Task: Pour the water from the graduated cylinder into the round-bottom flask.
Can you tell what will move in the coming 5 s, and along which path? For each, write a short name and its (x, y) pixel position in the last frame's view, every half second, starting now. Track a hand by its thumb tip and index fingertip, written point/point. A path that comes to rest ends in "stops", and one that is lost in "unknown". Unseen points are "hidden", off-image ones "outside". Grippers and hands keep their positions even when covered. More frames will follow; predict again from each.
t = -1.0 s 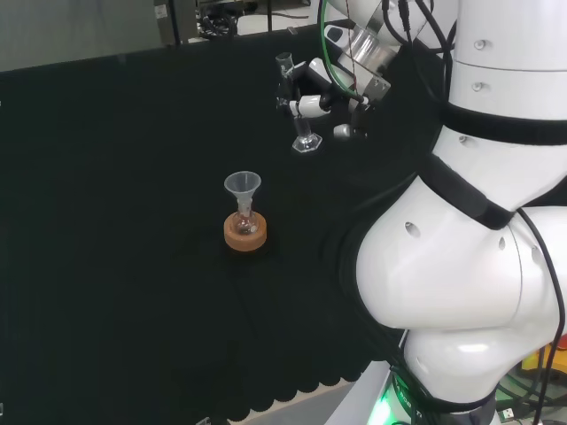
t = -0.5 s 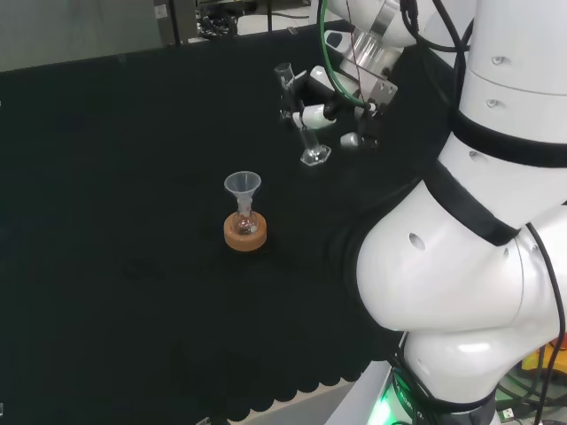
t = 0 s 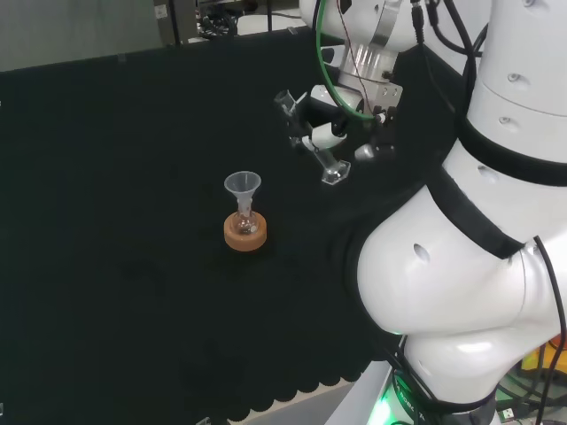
clear graduated cylinder: (309, 135) (323, 135) (323, 139) (323, 145) (322, 153) (321, 161) (320, 166) (316, 168) (311, 168) (307, 169) (306, 168)
robot hand: (296, 143)/(291, 125) (311, 144)/(305, 125) (312, 150)/(305, 131) (312, 157)/(305, 139) (311, 166)/(303, 148) (311, 174)/(302, 157) (311, 181)/(301, 163) (307, 183)/(296, 166) (303, 185)/(291, 168) (298, 186)/(286, 170) (297, 187)/(284, 171)

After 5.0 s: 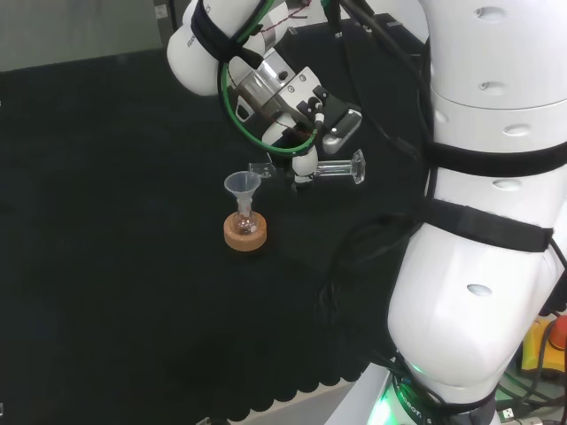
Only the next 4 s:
clear graduated cylinder: (306, 168) (305, 166) (307, 161) (307, 159) (306, 158) (306, 157) (312, 154) (313, 154) (304, 152)
robot hand: (297, 187)/(284, 171) (297, 184)/(283, 169) (299, 180)/(285, 165) (299, 179)/(285, 164) (299, 178)/(285, 164) (300, 177)/(285, 163) (306, 174)/(291, 160) (307, 174)/(291, 160) (297, 172)/(283, 157)

